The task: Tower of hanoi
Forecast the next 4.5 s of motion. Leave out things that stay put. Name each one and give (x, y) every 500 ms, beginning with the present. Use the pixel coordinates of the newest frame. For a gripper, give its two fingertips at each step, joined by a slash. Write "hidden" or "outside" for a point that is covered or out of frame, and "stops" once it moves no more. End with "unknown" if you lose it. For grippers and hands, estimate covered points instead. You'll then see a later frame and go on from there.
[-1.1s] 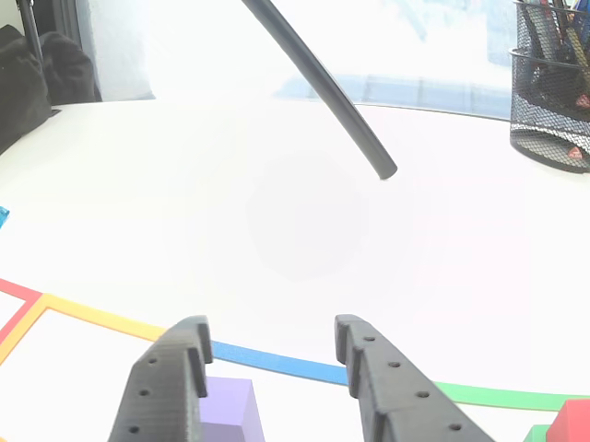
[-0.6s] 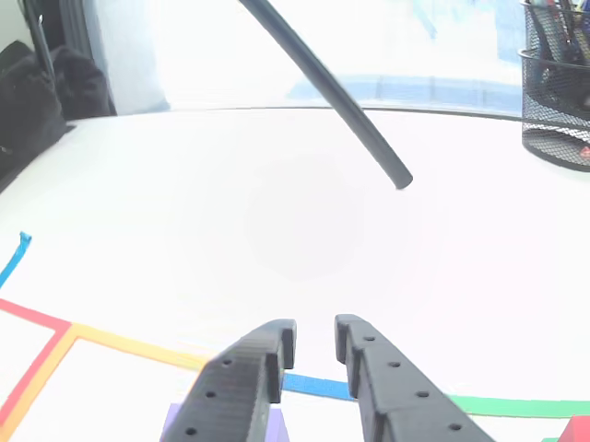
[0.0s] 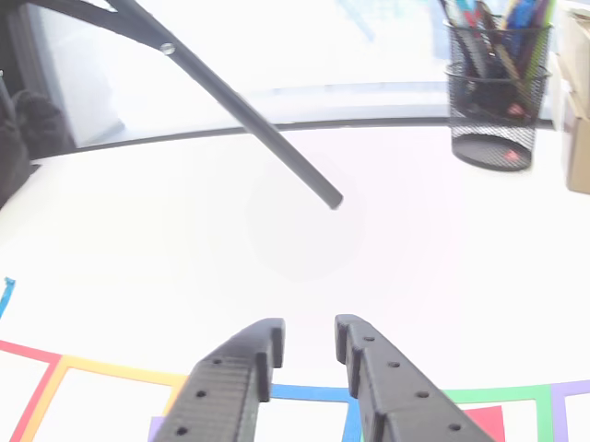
gray robot gripper: (279, 322)/(340, 320) (229, 321)/(340, 320) (179, 321)/(339, 320) (21, 351)/(339, 320) (0, 355)/(339, 320) (26, 346)/(339, 320) (59, 336)/(339, 320) (72, 333)/(339, 320) stops

